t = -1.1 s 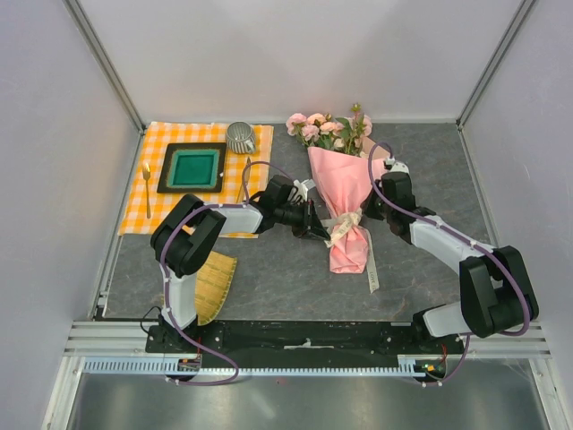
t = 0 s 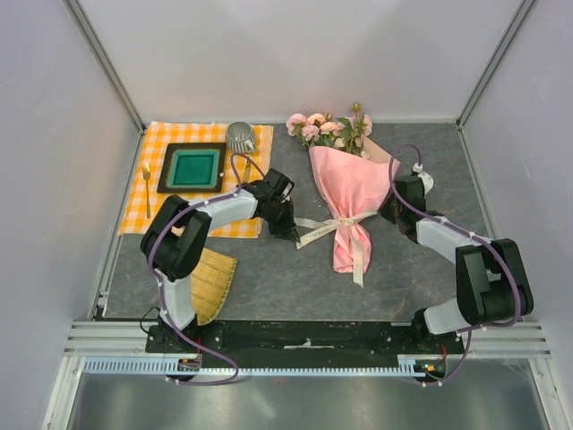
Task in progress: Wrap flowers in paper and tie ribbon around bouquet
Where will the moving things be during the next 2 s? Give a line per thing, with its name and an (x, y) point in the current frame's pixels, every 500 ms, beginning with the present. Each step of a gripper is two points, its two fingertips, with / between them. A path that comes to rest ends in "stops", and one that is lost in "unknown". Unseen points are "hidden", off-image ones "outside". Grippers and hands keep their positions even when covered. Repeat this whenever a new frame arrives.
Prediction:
cream ribbon: (342, 233) (337, 227) (338, 224) (327, 224) (317, 223)
robot's left gripper: (298, 240)/(298, 240) (293, 239)/(293, 239) (290, 239)/(290, 239) (278, 244)/(278, 244) (261, 211)/(284, 205)
robot's right gripper: (383, 208)/(383, 208) (393, 211)/(393, 211) (399, 212)/(399, 212) (418, 209)/(418, 209) (390, 179)/(414, 190)

